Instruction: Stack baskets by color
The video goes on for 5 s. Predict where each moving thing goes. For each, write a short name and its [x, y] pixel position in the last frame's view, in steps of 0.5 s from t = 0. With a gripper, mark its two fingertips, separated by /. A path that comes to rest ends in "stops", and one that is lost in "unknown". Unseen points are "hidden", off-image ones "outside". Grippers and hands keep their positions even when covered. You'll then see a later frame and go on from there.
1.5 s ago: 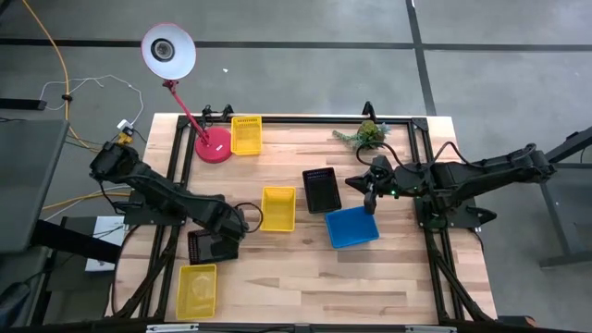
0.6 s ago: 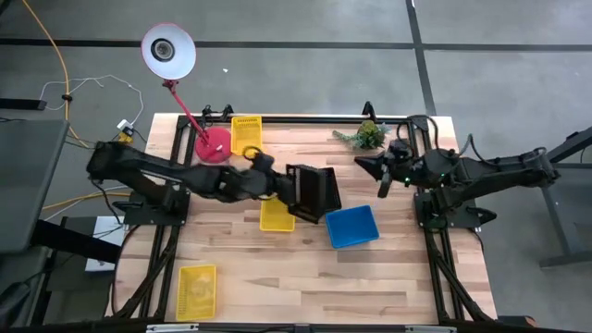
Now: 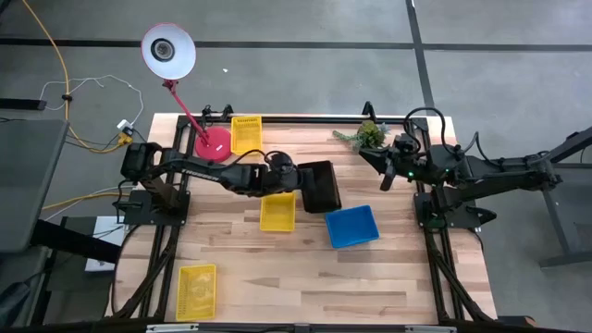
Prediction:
robot's left gripper: [306, 177]/[306, 177] [302, 178]/[302, 178] [303, 176]/[303, 176] [305, 185]/[305, 185] [303, 183]/[305, 182] [301, 175]/[309, 175] [291, 152]/[298, 159] [257, 172]/[259, 183] [255, 179]/[255, 192] [254, 168]/[256, 181] [258, 150]/[261, 161]
robot's right gripper: [359, 152]/[359, 152] [358, 154]/[358, 154] [358, 154]/[358, 154] [358, 154]/[358, 154] [358, 155]/[358, 155] [358, 157]/[358, 157] [349, 164]/[349, 164] [338, 169]/[338, 169] stops

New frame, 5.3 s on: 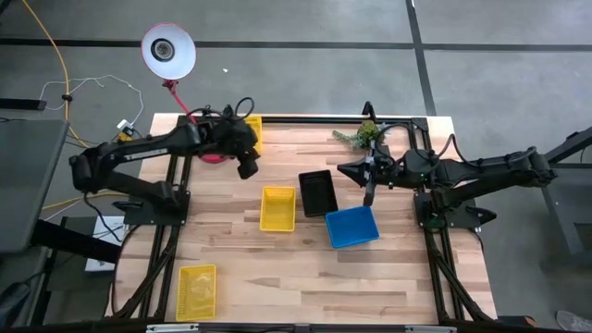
yellow plastic basket: [246, 135] [246, 135] [246, 135] [246, 135] [246, 135] [249, 131] [260, 137] [276, 154] [276, 186] [276, 208] [278, 209]
robot's left gripper: [255, 146]/[259, 156] [251, 146]/[252, 157] [250, 146]/[251, 157] [248, 153]/[249, 163] [249, 157]/[249, 159] [253, 148]/[253, 148] [265, 159]/[265, 159] [278, 180]/[278, 180] [276, 208]/[276, 208] [269, 241]/[269, 241] [280, 231]/[280, 231]

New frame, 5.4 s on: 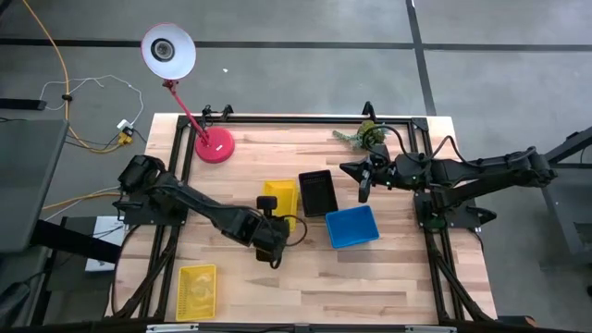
robot's left gripper: [281, 225]/[281, 225] [277, 225]/[277, 225] [277, 226]/[277, 226] [278, 218]/[278, 225] [277, 217]/[276, 229] [283, 204]/[283, 205] [294, 207]/[294, 207] [292, 200]/[292, 200] [275, 203]/[275, 203] [218, 239]/[217, 246] [198, 259]/[196, 273]

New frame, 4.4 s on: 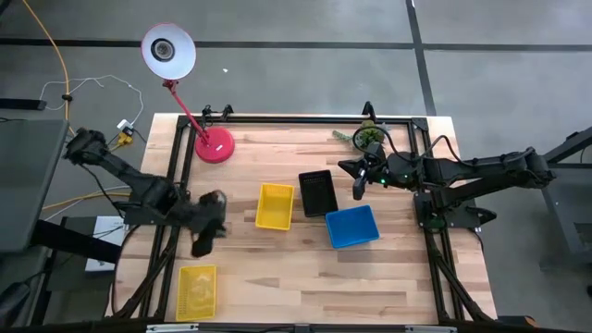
yellow plastic basket: [196, 292] [196, 292] [196, 292] [201, 285] [229, 250] [256, 216] [268, 203] [268, 210] [268, 216] stops
robot's left gripper: [227, 231]/[226, 236] [200, 256]/[198, 270] [198, 263]/[197, 275] [200, 266]/[200, 266] [230, 204]/[230, 204] [265, 172]/[265, 172] [269, 180]/[269, 180] [273, 186]/[273, 186] [274, 192]/[274, 192] [279, 187]/[276, 193] [288, 180]/[286, 190]

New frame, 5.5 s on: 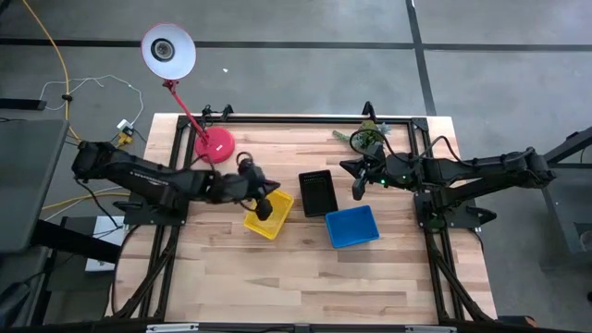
yellow plastic basket: [269, 214] [269, 214] [269, 214] [269, 214] [268, 211] [267, 207] [265, 202] stops
yellow plastic basket: [269, 214] [269, 214] [269, 214] [269, 214] [268, 211] [267, 207] [265, 203] stops
yellow plastic basket: [269, 215] [269, 215] [269, 215] [269, 214] [268, 211] [267, 207] [265, 202] stops
robot's left gripper: [280, 184]/[280, 184] [285, 186]/[285, 186] [287, 191]/[287, 191] [272, 202]/[272, 202] [274, 190]/[274, 190] [258, 181]/[258, 181] [273, 174]/[273, 174] [290, 177]/[290, 177] [288, 185]/[288, 185] [279, 182]/[279, 182] [250, 170]/[250, 170]
robot's right gripper: [340, 164]/[340, 164] [340, 164]/[340, 164] [340, 164]/[340, 164] [340, 164]/[340, 164] [340, 164]/[340, 164] [340, 163]/[340, 163] [350, 193]/[350, 193] [342, 198]/[342, 198] [326, 207]/[326, 207] [338, 187]/[338, 187] [342, 181]/[342, 181]

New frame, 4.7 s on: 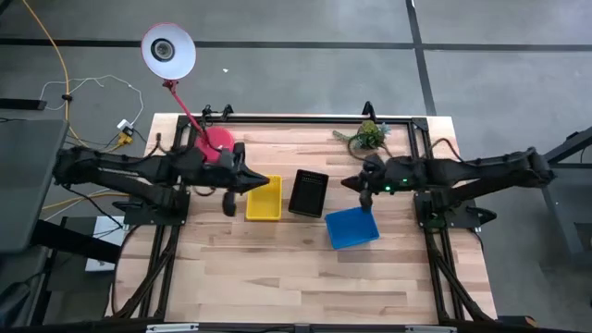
robot's left gripper: [270, 179]/[270, 179] [240, 175]/[240, 175] [223, 188]/[223, 188] [226, 195]/[226, 195] [233, 196]/[233, 196] stops
robot's right gripper: [342, 184]/[342, 184] [342, 177]/[342, 177] [341, 175]/[341, 175] [341, 175]/[341, 175] [340, 178]/[340, 178] [372, 181]/[372, 181] [405, 177]/[405, 177] [376, 194]/[376, 194] [371, 194]/[371, 194] stops

